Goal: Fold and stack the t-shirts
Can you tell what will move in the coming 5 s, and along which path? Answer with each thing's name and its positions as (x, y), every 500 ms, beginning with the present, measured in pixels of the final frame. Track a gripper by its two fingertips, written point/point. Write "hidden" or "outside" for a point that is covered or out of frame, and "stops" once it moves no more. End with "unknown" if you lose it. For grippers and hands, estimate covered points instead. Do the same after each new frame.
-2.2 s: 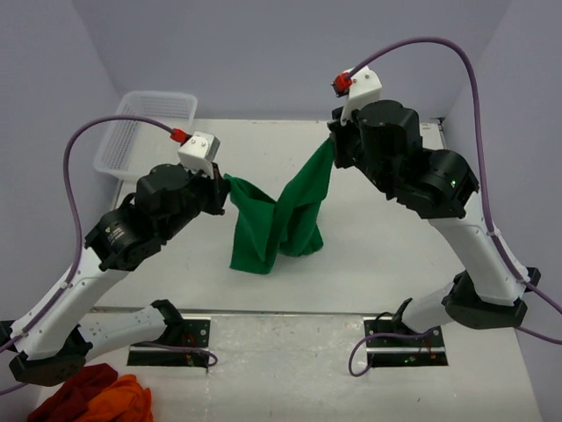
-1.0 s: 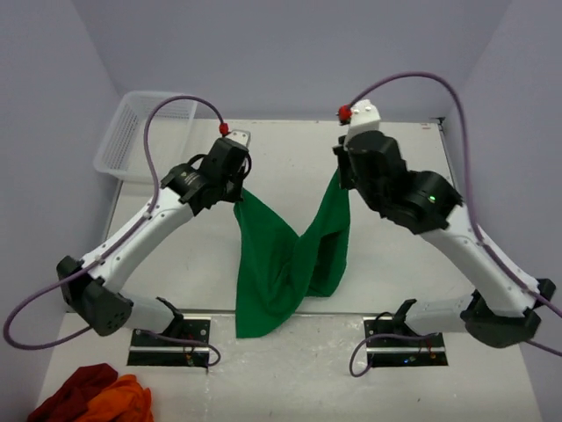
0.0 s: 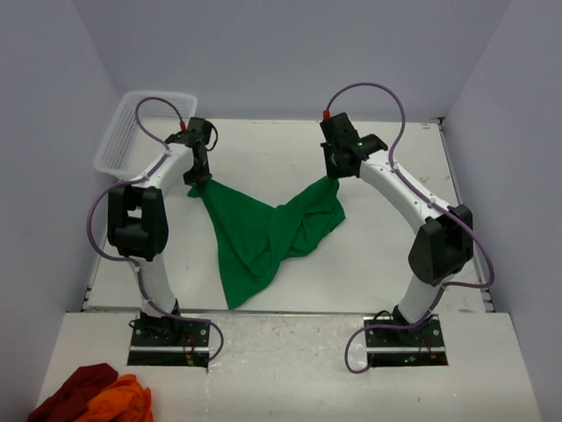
green t-shirt: (266, 232) (266, 232) (266, 232) (266, 232) (266, 232) (266, 232) (270, 227) (286, 216) (305, 209) (312, 207) (342, 227)
robot's left gripper: (195, 185)/(201, 184) (221, 206)/(232, 206) (242, 265)/(257, 267) (248, 287)/(264, 291) (245, 294)/(259, 296) (251, 296)/(251, 296) (258, 283)/(258, 283) (257, 232)/(257, 232) (217, 176)/(217, 176) (202, 151)/(202, 151) (173, 143)/(173, 143)
robot's right gripper: (336, 174)/(336, 174) (334, 172)/(334, 172) (335, 171)/(335, 171) (333, 173)/(333, 173) (333, 174)/(333, 174) (333, 174)/(333, 174) (338, 171)/(338, 171) (354, 150)/(354, 150) (392, 115)/(392, 115) (450, 115)/(450, 115) (524, 163)/(524, 163)

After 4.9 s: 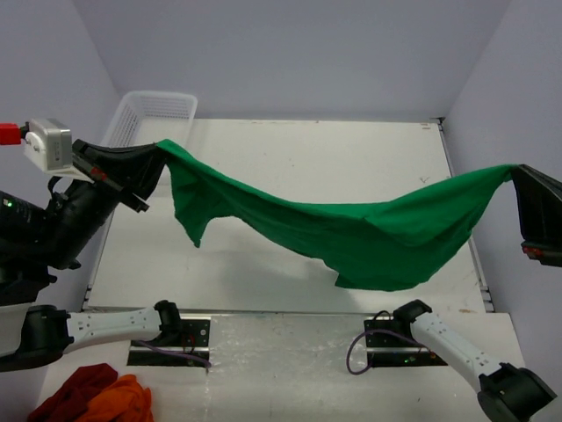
green t-shirt: (344, 223) (332, 246) (331, 212) (324, 218) (299, 186) (301, 149) (323, 139) (317, 190) (314, 205) (321, 178) (320, 176)
robot's left gripper: (174, 142)/(174, 142) (212, 138)/(212, 138) (179, 141)/(179, 141) (215, 113)/(215, 113) (216, 118)/(216, 118) (216, 110)/(216, 110) (187, 63)/(187, 63) (215, 81)/(215, 81) (242, 157)/(242, 157) (240, 132)/(240, 132) (220, 126)/(235, 127)
robot's right gripper: (518, 157)/(518, 157) (500, 140)/(500, 140) (499, 146)/(499, 146) (524, 136)/(524, 136) (378, 81)/(378, 81) (392, 84)/(392, 84) (472, 67)/(472, 67) (463, 69)/(463, 69) (401, 119)/(401, 119) (391, 100)/(391, 100) (378, 105)/(406, 103)

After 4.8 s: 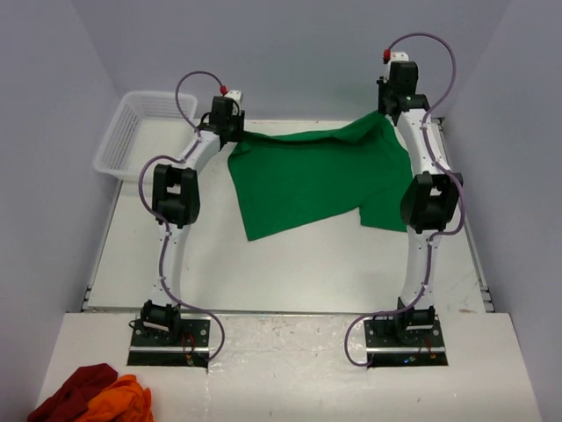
green t-shirt: (320, 176) (320, 177) (321, 177) (321, 177) (321, 177) (321, 177) (321, 177) (321, 177) (315, 180) (309, 182) (308, 183)
robot's left gripper: (232, 135)/(241, 135) (225, 113)/(241, 114) (239, 189)/(246, 189) (244, 203)/(252, 202) (242, 202)/(251, 202) (279, 216)/(280, 216) (369, 206)/(369, 206) (375, 225)/(375, 225) (354, 225)/(354, 225) (327, 225)/(327, 225) (314, 228)/(314, 228)
robot's right gripper: (384, 105)/(389, 105) (386, 126)/(415, 128) (394, 184)/(418, 193) (397, 220)/(416, 228) (403, 228)/(417, 235) (409, 201)/(427, 211) (415, 194)/(415, 194) (397, 196)/(397, 196) (389, 199)/(389, 199) (372, 225)/(387, 229) (349, 232)/(363, 236)

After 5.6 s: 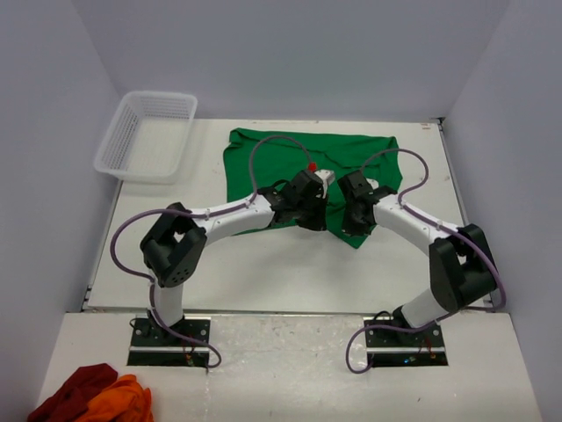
robot's left gripper: (325, 228)/(325, 228) (345, 233)/(345, 233) (335, 245)/(335, 245) (323, 254)/(323, 254) (323, 254)/(323, 254) (322, 242)/(327, 243) (288, 218)/(295, 218) (238, 216)/(253, 213) (211, 222)/(225, 219) (206, 226)/(220, 222) (209, 227)/(219, 224)
robot's right gripper: (349, 234)/(349, 234) (367, 222)/(367, 222) (353, 239)/(369, 243) (335, 256)/(348, 258) (328, 262)/(343, 264) (329, 262)/(335, 263) (333, 264)/(333, 264) stops

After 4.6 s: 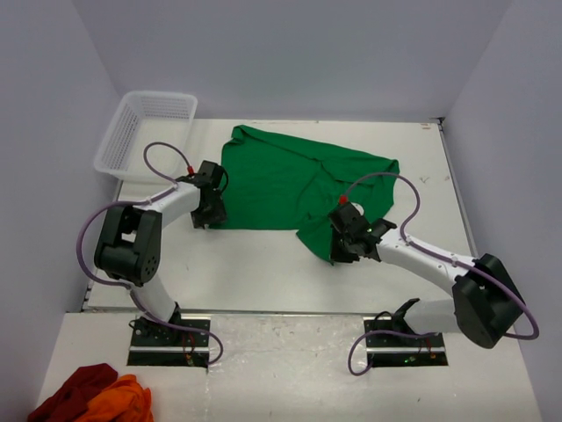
green t-shirt: (301, 190) (301, 190) (303, 186) (313, 175) (318, 156) (307, 158) (313, 75) (306, 116) (301, 167) (299, 187) (299, 188)
robot's left gripper: (206, 227)/(220, 223) (211, 226)/(217, 224) (213, 225)/(213, 225) (206, 190)/(206, 190) (183, 105)/(183, 105) (204, 60)/(204, 60) (177, 15)/(177, 15) (197, 102)/(197, 102) (198, 172)/(198, 172) (203, 211)/(203, 211) (203, 207)/(203, 207)
robot's right gripper: (331, 259)/(331, 259) (332, 260)/(332, 260) (337, 256)/(337, 256) (361, 180)/(361, 180) (433, 90)/(433, 90) (419, 53)/(419, 53) (439, 16)/(439, 16) (398, 116)/(398, 116) (393, 178)/(393, 178) (372, 221)/(372, 221) (376, 225)/(376, 225)

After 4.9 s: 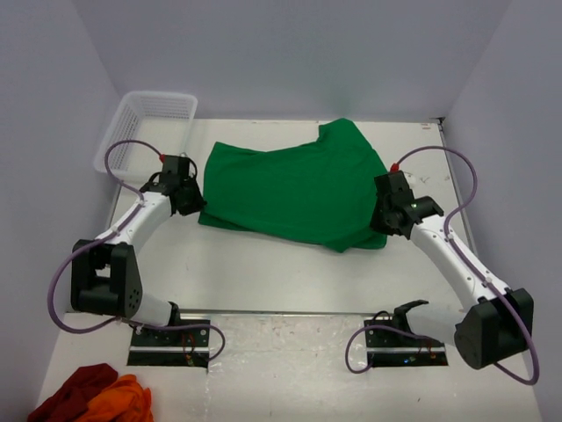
robot's left gripper: (202, 208)/(202, 208) (206, 196)/(206, 196) (206, 198)/(206, 198) (205, 197)/(205, 197) (205, 195)/(205, 195) (198, 196)/(207, 193) (218, 184)/(221, 183) (226, 197)/(226, 197) (223, 194)/(223, 194) (221, 190)/(221, 190) (220, 184)/(220, 184)
robot's right gripper: (377, 227)/(377, 227) (373, 207)/(373, 207) (379, 203)/(379, 203) (377, 193)/(377, 193) (378, 187)/(378, 187) (374, 186)/(374, 186) (370, 180)/(370, 180) (365, 172)/(374, 174) (346, 182)/(356, 184) (332, 197)/(342, 199) (332, 205)/(340, 206)

